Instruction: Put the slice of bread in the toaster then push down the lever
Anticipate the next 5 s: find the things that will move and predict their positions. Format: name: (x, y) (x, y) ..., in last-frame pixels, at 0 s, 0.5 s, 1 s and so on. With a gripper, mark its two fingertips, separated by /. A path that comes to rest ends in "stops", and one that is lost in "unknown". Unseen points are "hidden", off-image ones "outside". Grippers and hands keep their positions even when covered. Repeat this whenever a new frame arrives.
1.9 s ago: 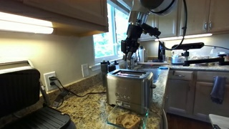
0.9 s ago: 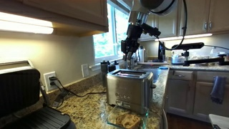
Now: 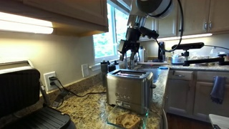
gripper: (131, 59)/(122, 61) (131, 59)/(122, 59) (134, 56)/(125, 57) (137, 55)/(128, 55) (140, 55)/(131, 55) (145, 54)/(136, 55) (150, 56)/(142, 57) (152, 57)/(145, 59) (154, 58)/(147, 61) (154, 59)/(148, 62) (153, 62)/(149, 64)

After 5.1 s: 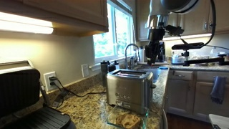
gripper: (153, 63)/(149, 64) (152, 64)/(152, 64) (153, 64)/(153, 64) (156, 65)/(156, 65) (157, 66)/(156, 66) (156, 66)/(156, 66) (156, 67)/(156, 67) (157, 69)/(157, 69) (160, 71)/(159, 72) stops

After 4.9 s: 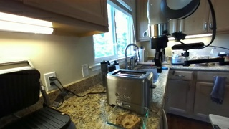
gripper: (159, 72)/(159, 72) (159, 74)/(159, 74) (159, 76)/(159, 76) (159, 77)/(159, 78) (158, 79)/(158, 79) (155, 80)/(155, 80) (153, 80)/(153, 80) (151, 80)/(151, 80) (149, 75)/(149, 75) (149, 75)/(148, 75) (149, 73)/(149, 73)

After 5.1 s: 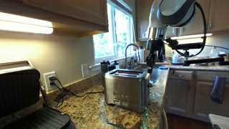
gripper: (150, 73)/(150, 73) (151, 73)/(151, 74) (151, 74)/(151, 74) (151, 75)/(151, 75) (151, 77)/(151, 77) (151, 79)/(151, 79) (150, 80)/(150, 80) (150, 80)/(150, 80) (150, 81)/(150, 81) (150, 83)/(150, 83) (149, 83)/(149, 83)

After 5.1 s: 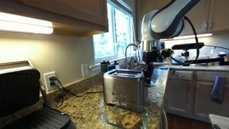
gripper: (148, 83)/(148, 83) (148, 83)/(148, 83) (149, 81)/(149, 81) (150, 77)/(150, 77) (152, 80)/(152, 80) (152, 81)/(152, 81) (151, 82)/(151, 82) (150, 84)/(150, 84) (150, 85)/(150, 85) (149, 85)/(149, 85) (148, 85)/(148, 86)

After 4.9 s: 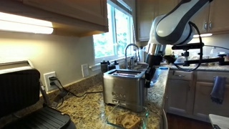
stainless steel toaster: (125, 90) (125, 90) (125, 90) (122, 89) (119, 89) (117, 89) stops
dark toaster lever: (147, 87) (147, 88) (147, 89) (143, 92) (139, 92) (138, 92) (137, 92) stops
gripper: (148, 85)/(148, 85) (148, 86)/(148, 86) (148, 88)/(148, 88) (144, 91)/(144, 91) (140, 92)/(140, 92) (137, 91)/(137, 91) (137, 91)/(137, 91) (137, 90)/(137, 90) (138, 88)/(138, 88) (141, 87)/(141, 87) (145, 84)/(145, 84)

